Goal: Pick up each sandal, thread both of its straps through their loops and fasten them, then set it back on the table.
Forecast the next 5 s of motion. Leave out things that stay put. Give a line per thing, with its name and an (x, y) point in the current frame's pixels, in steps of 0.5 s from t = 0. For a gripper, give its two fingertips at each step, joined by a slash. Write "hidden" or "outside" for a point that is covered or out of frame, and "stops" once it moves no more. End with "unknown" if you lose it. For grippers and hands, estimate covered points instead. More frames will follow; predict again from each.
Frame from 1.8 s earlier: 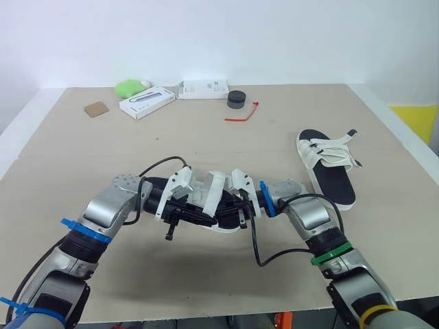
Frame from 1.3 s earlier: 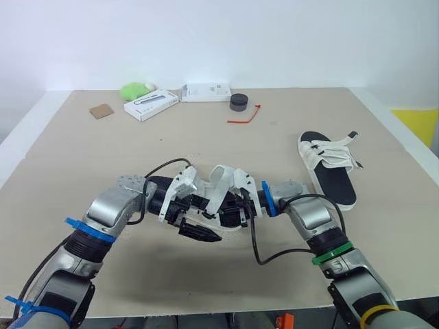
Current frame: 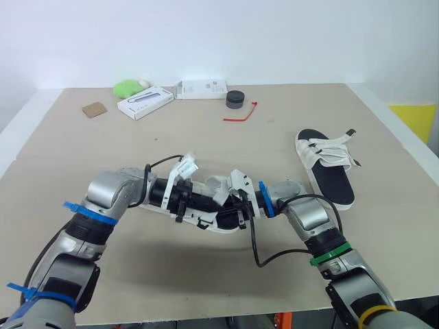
left gripper: (226, 212)/(226, 207) (222, 223)/(222, 220) (224, 215)/(223, 208) (218, 232)/(218, 210) (193, 238)/(195, 215) (188, 247)/(187, 222) (194, 248)/(192, 223) (208, 247)/(206, 224) (209, 240)/(208, 233) (183, 263)/(184, 259) (216, 217)/(216, 212)

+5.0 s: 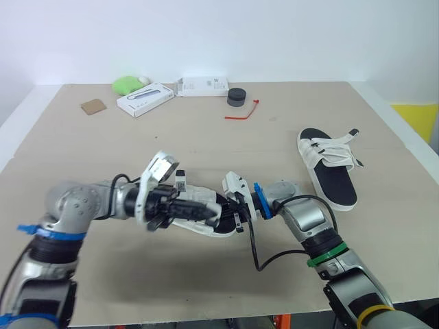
white strapped sandal with black insole: (184, 206) (188, 202) (189, 201) (189, 201) (189, 202) (197, 199) (202, 194) (209, 191) (213, 188) (183, 164) (155, 163)
left gripper: (216, 217)/(216, 212) (224, 182)/(222, 180) (228, 176)/(226, 174) (224, 166)/(222, 164) (192, 187)/(191, 180) (183, 207)/(178, 190) (192, 215)/(185, 194) (206, 217)/(198, 195) (221, 199)/(217, 195) (197, 169)/(192, 165) (173, 168)/(161, 162)
right gripper: (210, 217)/(212, 222) (215, 212)/(217, 217) (215, 212)/(217, 217) (214, 212)/(216, 217) (213, 212)/(215, 218) (223, 208)/(225, 212) (246, 191)/(247, 195) (265, 181)/(265, 184) (270, 178)/(270, 181) (267, 181)/(267, 184) (259, 178)/(259, 181)

